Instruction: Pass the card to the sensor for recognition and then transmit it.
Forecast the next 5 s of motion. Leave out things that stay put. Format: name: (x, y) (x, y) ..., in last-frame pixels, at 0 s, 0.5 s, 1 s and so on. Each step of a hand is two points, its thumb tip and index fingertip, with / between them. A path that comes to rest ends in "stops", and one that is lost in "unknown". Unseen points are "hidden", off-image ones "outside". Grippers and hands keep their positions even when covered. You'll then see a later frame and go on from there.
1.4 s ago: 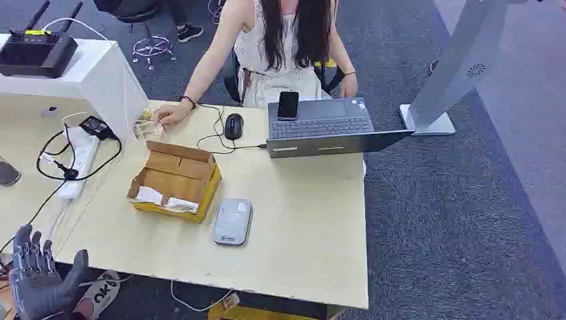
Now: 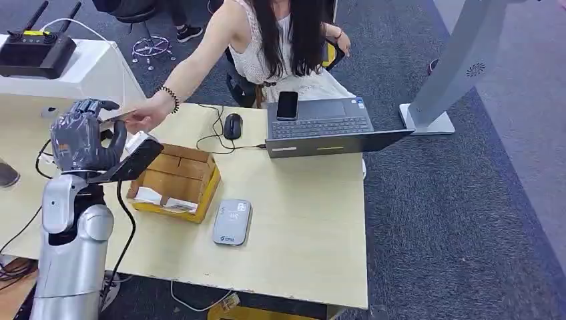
pale printed card: (119, 118) hidden hidden hidden hidden hidden hidden (134, 86) (146, 91) (187, 122) (187, 126)
robot hand: (119, 123)/(116, 106) (147, 143)/(145, 127) (174, 163)/(175, 149) (197, 179)/(199, 166) (212, 187)/(215, 176) (217, 202)/(220, 191) (211, 179)/(212, 168) (164, 124)/(163, 110) (130, 99)/(124, 64) (147, 131)/(137, 76) (181, 201)/(178, 150)
human hand on the left: (126, 115)/(125, 121) (146, 116)/(143, 120) (165, 117)/(161, 118) (177, 118)/(172, 118) (177, 118)/(172, 118) (178, 117)/(173, 117) (178, 117)/(174, 117) (153, 95)/(151, 101) (141, 87)/(141, 94) (192, 113)/(180, 115) (213, 106)/(198, 111)
human hand on the right: (343, 51)/(348, 57) (344, 55)/(348, 60) (345, 59)/(349, 63) (345, 62)/(349, 67) (344, 65)/(348, 71) (344, 71)/(348, 78) (341, 75)/(344, 82) (344, 65)/(347, 71) (345, 56)/(350, 62) (344, 65)/(349, 71) (339, 77)/(344, 84)

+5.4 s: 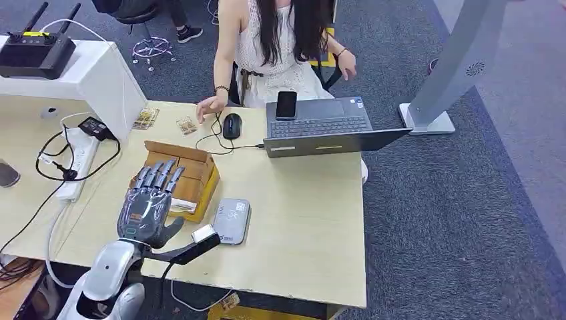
yellow cardboard box: (174, 182) (174, 182) (174, 182) (174, 182) (174, 182) (174, 182) (174, 182) (174, 182) (174, 182) (172, 188) (169, 199)
robot hand: (181, 218)/(181, 168) (181, 223)/(181, 173) (173, 222)/(171, 173) (171, 218)/(168, 170) (177, 219)/(175, 173) (180, 224)/(179, 177) (182, 228)/(181, 181) (183, 228)/(182, 185) (182, 222)/(182, 193) (179, 214)/(181, 200) (178, 209)/(179, 195)
human hand on the left: (210, 109)/(200, 122) (240, 121)/(226, 126) (245, 124)/(230, 128) (244, 123)/(227, 126) (243, 123)/(224, 124) (241, 121)/(222, 124) (238, 118)/(221, 123) stops
human hand on the right: (342, 73)/(347, 80) (341, 56)/(345, 62) (342, 65)/(346, 71) (341, 75)/(345, 81) (342, 65)/(347, 72) (343, 61)/(348, 68) (344, 68)/(348, 74) (344, 70)/(349, 76) (344, 63)/(349, 68) (343, 60)/(347, 66) (342, 72)/(347, 78)

